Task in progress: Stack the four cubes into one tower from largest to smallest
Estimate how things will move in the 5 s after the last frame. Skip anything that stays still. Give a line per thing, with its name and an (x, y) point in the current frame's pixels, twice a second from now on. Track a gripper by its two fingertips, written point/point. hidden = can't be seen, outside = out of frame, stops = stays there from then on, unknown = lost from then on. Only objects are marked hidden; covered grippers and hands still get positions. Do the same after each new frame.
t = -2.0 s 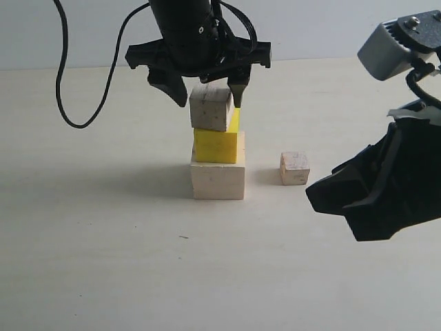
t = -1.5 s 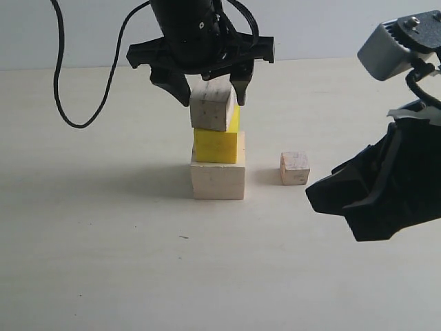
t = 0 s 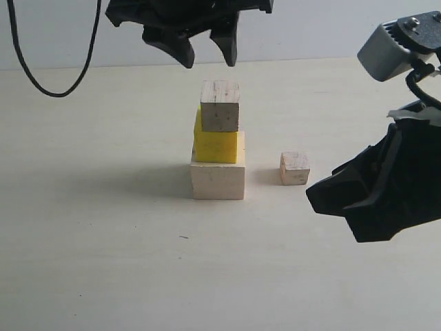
robot's left gripper: (192, 61)/(235, 58) outside (16, 73)/(16, 73) (32, 173)/(33, 174) (2, 136)/(3, 136) (17, 161)/(18, 161) stops
robot's right gripper: (309, 201)/(336, 181) (311, 201)/(338, 180) (311, 197)/(338, 177) (308, 187)/(335, 169) (285, 124)/(286, 123) (293, 96)/(293, 96) (253, 111)/(253, 111) (244, 115)/(244, 115) (240, 115)/(240, 115) (242, 109)/(242, 109) (239, 113)/(239, 113)

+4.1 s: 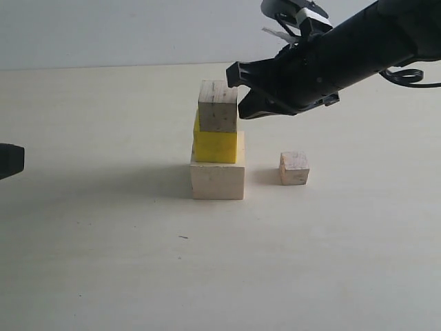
robot's right gripper: (241, 113)/(241, 113) (241, 108)/(241, 108) (239, 113)/(239, 113) (245, 117)/(245, 117) (253, 125)/(253, 125) (251, 127)/(251, 127) (246, 124)/(246, 125) (241, 122)/(241, 122) stops

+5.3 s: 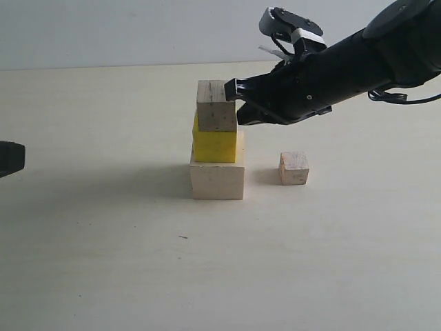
small wooden cube: (294, 168) (294, 168) (294, 168) (294, 168) (294, 168) (294, 168) (294, 168) (294, 168) (295, 168) (298, 142) (301, 98)
robot's left gripper: (20, 158)/(21, 158) (20, 158)/(21, 158) (20, 158)/(21, 158) (20, 158)/(21, 158) (16, 170)/(17, 170) outside outside outside outside outside outside
robot's right gripper: (239, 118)/(240, 118) (239, 117)/(239, 117) (239, 117)/(239, 117) (240, 114)/(240, 114) (281, 98)/(281, 98) (333, 131)/(334, 131) (284, 143)/(317, 138) (277, 155)/(313, 151) (279, 163)/(307, 160) (285, 137)/(313, 135) (308, 89)/(343, 86)

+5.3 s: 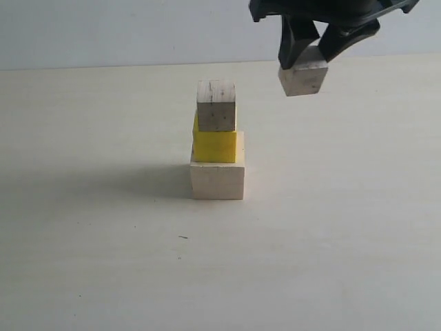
small wooden cube: (303, 71) (272, 70) (241, 69) (223, 71) (221, 72) (220, 72) (221, 72) (221, 78) stops
robot's right gripper: (281, 61)/(318, 58) (217, 44)/(255, 42) (210, 57)/(247, 56) (199, 61)/(237, 61) (199, 62)/(237, 61) (199, 60)/(237, 63) (200, 59)/(238, 63) (200, 67)/(237, 71) stops

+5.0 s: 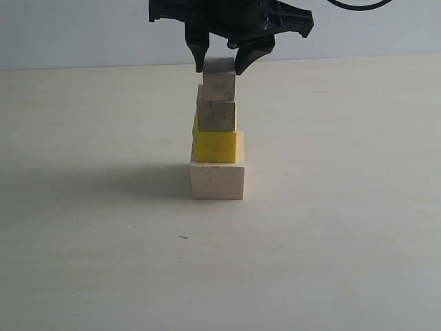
robot's right gripper: (197, 65)/(237, 70) (192, 53)/(244, 59) (186, 17)/(227, 24) (213, 72)/(213, 72) (217, 123)/(217, 123) (199, 122)/(199, 122) (207, 111)/(208, 111) (205, 105)/(205, 105) (205, 105)/(205, 105) (218, 95)/(218, 95) (269, 121)/(270, 121)

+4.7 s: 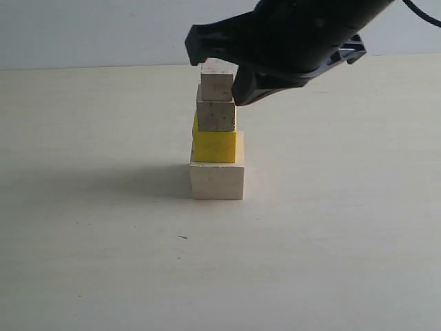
robot's right gripper: (236, 98)/(236, 98) (299, 105)/(299, 105) (374, 38)/(374, 38) (385, 29)/(386, 29) stops

